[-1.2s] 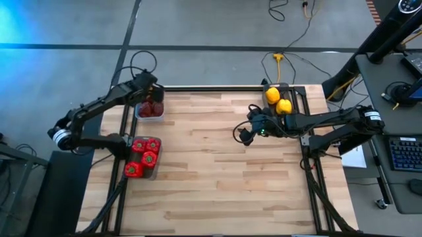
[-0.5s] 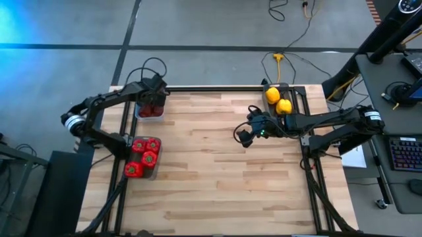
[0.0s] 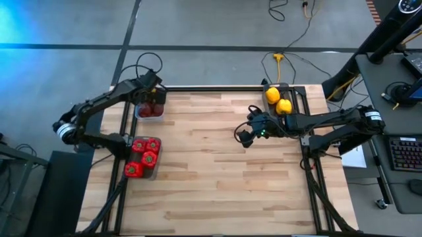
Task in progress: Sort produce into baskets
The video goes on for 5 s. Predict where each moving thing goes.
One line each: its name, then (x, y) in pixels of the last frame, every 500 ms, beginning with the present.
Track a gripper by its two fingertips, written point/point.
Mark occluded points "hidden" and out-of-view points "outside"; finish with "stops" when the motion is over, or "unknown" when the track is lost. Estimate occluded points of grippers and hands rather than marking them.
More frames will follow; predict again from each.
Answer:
robot's left gripper: (140, 93)/(156, 97) (175, 107)/(183, 121) (177, 108)/(185, 123) (187, 132)/(183, 150) (183, 136)/(177, 154) (177, 147)/(169, 165) (173, 141)/(169, 159) (169, 135)/(168, 153) (172, 140)/(170, 156) stops
robot's right gripper: (236, 133)/(246, 124) (235, 123)/(238, 118) (250, 124)/(250, 124) (261, 127)/(261, 127) (268, 132)/(268, 132) (269, 144)/(269, 144) (266, 147)/(266, 147) stops

